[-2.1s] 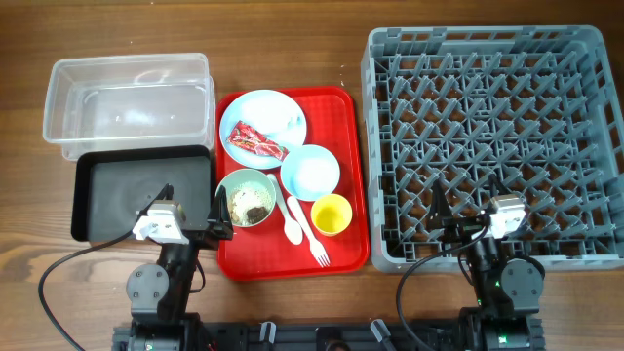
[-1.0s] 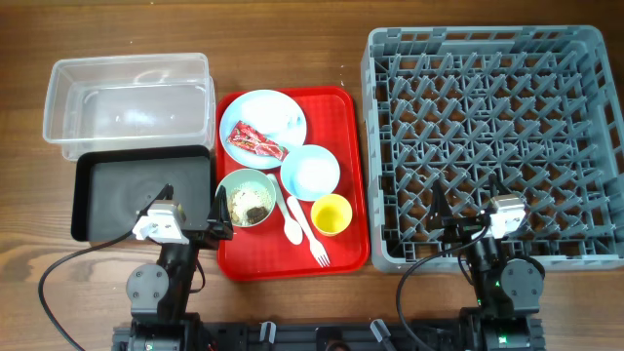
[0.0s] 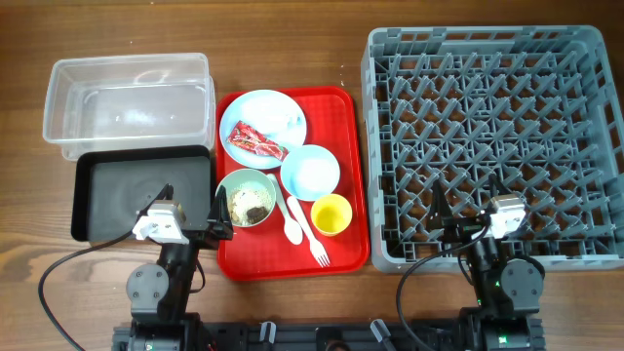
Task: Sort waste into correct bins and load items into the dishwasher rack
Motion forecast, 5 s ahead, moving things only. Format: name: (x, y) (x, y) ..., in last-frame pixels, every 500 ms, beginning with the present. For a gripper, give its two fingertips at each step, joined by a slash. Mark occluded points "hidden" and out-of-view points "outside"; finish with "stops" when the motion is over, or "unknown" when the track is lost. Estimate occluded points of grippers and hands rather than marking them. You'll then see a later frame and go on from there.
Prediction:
crumpled white napkin: (274, 116) (274, 116) (274, 116) (274, 116) (246, 99) hidden (166, 123) (166, 123) (166, 123) (166, 123) hidden
red snack wrapper: (256, 141) (256, 141) (256, 141) (256, 141) (256, 141) (256, 141) (256, 141) (235, 132) (200, 116) (183, 107) (191, 107)
robot's left gripper: (171, 185)/(221, 187) (165, 169)/(215, 165) (162, 95)/(216, 87) (249, 101)/(289, 110) (266, 105)/(266, 105) (153, 106)/(197, 87) (238, 140)/(277, 117) (252, 144)/(267, 135) (253, 115)/(253, 115) (140, 103)/(153, 88) (231, 163)/(256, 155)
robot's right gripper: (437, 181)/(488, 175) (439, 161)/(490, 160) stops

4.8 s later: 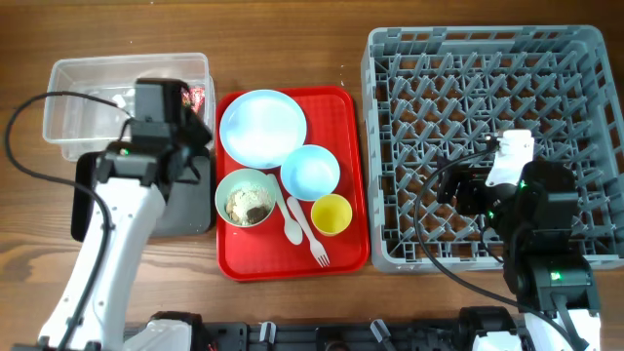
green bowl: (246, 198) (246, 198) (246, 198) (246, 198) (217, 189) (193, 180) (192, 173) (191, 167) (232, 190) (247, 195) hidden
white rice: (249, 204) (249, 204) (249, 204) (249, 204) (217, 194) (189, 189) (181, 195) (173, 201) stops
brown food scrap: (256, 214) (256, 214) (256, 214) (256, 214) (225, 202) (193, 196) (179, 207) (166, 218) hidden hidden (163, 220)
robot's left gripper: (173, 139)/(195, 123) (251, 196)/(273, 193) (260, 199)/(283, 198) (270, 200)/(279, 200) (269, 195)/(269, 195) (194, 167)/(194, 167) (159, 152)/(159, 152) (154, 147)/(154, 147) (255, 181)/(255, 181) (270, 192)/(283, 192) (306, 194)/(326, 197)

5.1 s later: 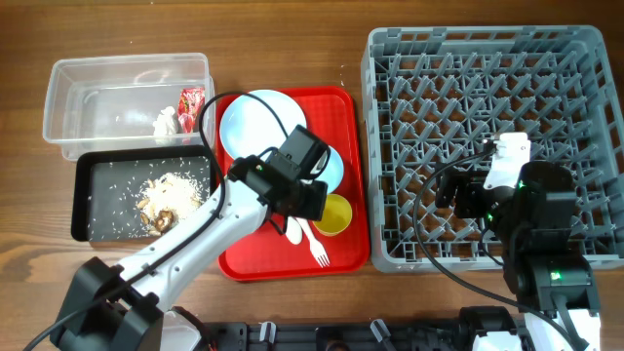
yellow cup: (331, 214) (331, 201) (359, 148) (368, 156) (369, 151) (370, 145) (372, 145) (373, 146) (373, 139) (428, 155) (469, 186)
robot's left gripper: (304, 199)/(325, 204) (315, 203)/(315, 203) (348, 155)/(348, 155) (357, 163)/(357, 163) (358, 162)/(358, 162) (360, 154)/(360, 154) (362, 155)/(362, 154) (363, 154)/(363, 154) (341, 144)/(346, 138) (239, 155)/(257, 149) (229, 157)/(248, 150)
robot's right gripper: (438, 164)/(490, 162) (437, 158)/(489, 155) (373, 173)/(374, 144) (376, 169)/(372, 146) (375, 167)/(371, 148) (374, 168)/(371, 145) (373, 167)/(370, 145) (374, 166)/(370, 140) (371, 154)/(371, 137) (414, 145)/(444, 143) (465, 185)/(499, 195)

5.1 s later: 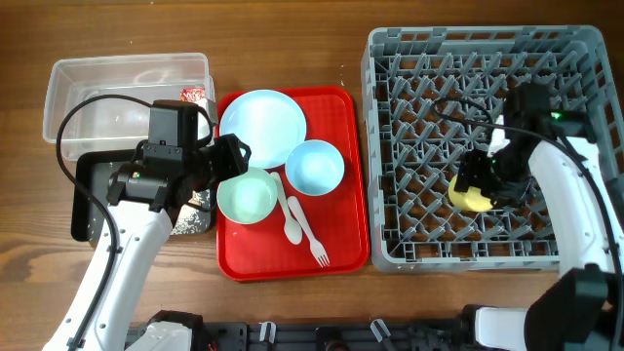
yellow cup: (471, 192) (475, 205) (466, 193) (464, 203) (460, 205) stops
light blue bowl: (314, 169) (314, 169) (314, 169) (314, 169) (314, 169) (319, 159) (325, 146) (382, 66) (435, 37) hidden hidden
robot's left gripper: (229, 157)/(248, 151) (229, 157)/(249, 151) (229, 158)/(249, 151) (228, 159)/(249, 152) (227, 160)/(250, 152) (165, 201)/(202, 170) (165, 202)/(201, 171) (165, 201)/(201, 169) (165, 200)/(201, 169) (165, 199)/(201, 168) (126, 227)/(159, 185)
robot's right gripper: (459, 189)/(491, 199) (461, 201)/(494, 211) (453, 190)/(485, 199) (452, 205)/(485, 215) (453, 160)/(494, 172) (311, 145)/(341, 128) (341, 159)/(343, 158) (441, 42)/(441, 42) (451, 46)/(452, 46) (397, 103)/(416, 99) (280, 170)/(307, 157)

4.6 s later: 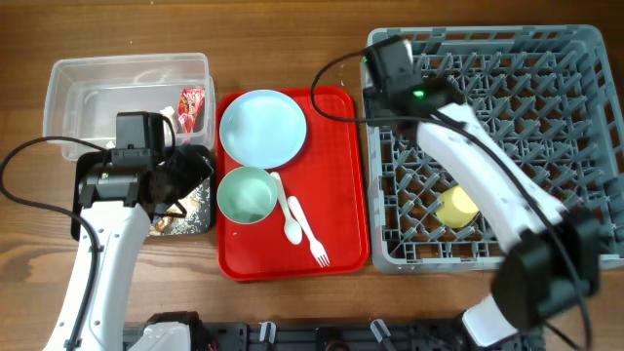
green bowl: (248, 195) (248, 195) (343, 115) (459, 43) (490, 56) hidden (444, 98) stops
white plastic fork: (309, 232) (309, 232) (310, 232) (311, 231) (311, 231) (311, 231) (312, 231) (329, 219) (369, 189) (400, 167) hidden
robot's left gripper: (165, 198)/(201, 167) (123, 230)/(154, 187) (123, 230)/(155, 187) (123, 228)/(154, 185) (122, 225)/(153, 182) (123, 225)/(154, 182) stops
robot's right gripper: (378, 101)/(412, 95) (266, 193)/(288, 182) (309, 137)/(309, 137) (531, 33)/(532, 33) (473, 69)/(486, 65) (384, 108)/(423, 104) (304, 238)/(332, 218) (315, 233)/(333, 220) (325, 228)/(327, 227) (398, 177)/(403, 176) (359, 149)/(382, 144)

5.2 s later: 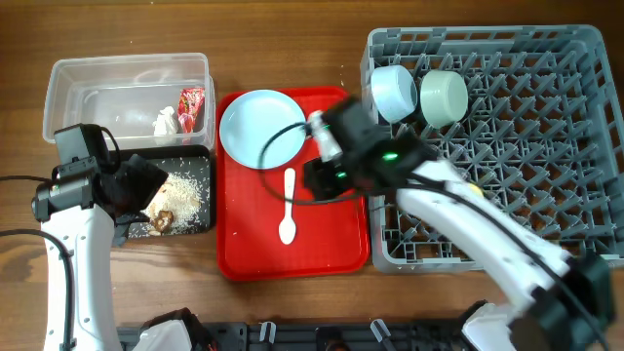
white plastic spoon: (288, 207) (288, 207) (288, 207) hidden hidden (397, 200) stops
light blue plate: (263, 129) (263, 129) (263, 129) (263, 129) (263, 129) (263, 129) (263, 129) (278, 154) (423, 115) (432, 146) (435, 159)
robot's left gripper: (127, 223)/(157, 180) (127, 223)/(157, 180) (127, 223)/(157, 180) (127, 223)/(157, 180) (127, 223)/(157, 181) (127, 223)/(158, 180) (127, 223)/(158, 180) (127, 223)/(158, 180) (149, 203)/(187, 169) (173, 193)/(215, 166) (185, 192)/(230, 172)
robot's right gripper: (306, 179)/(329, 168) (280, 222)/(304, 218) (281, 234)/(296, 232) (289, 229)/(290, 229) (357, 190)/(357, 190) (372, 190)/(397, 188) (297, 130)/(324, 127) (320, 151)/(321, 151) (471, 115)/(472, 115) (487, 140)/(494, 139) (427, 137)/(479, 137)

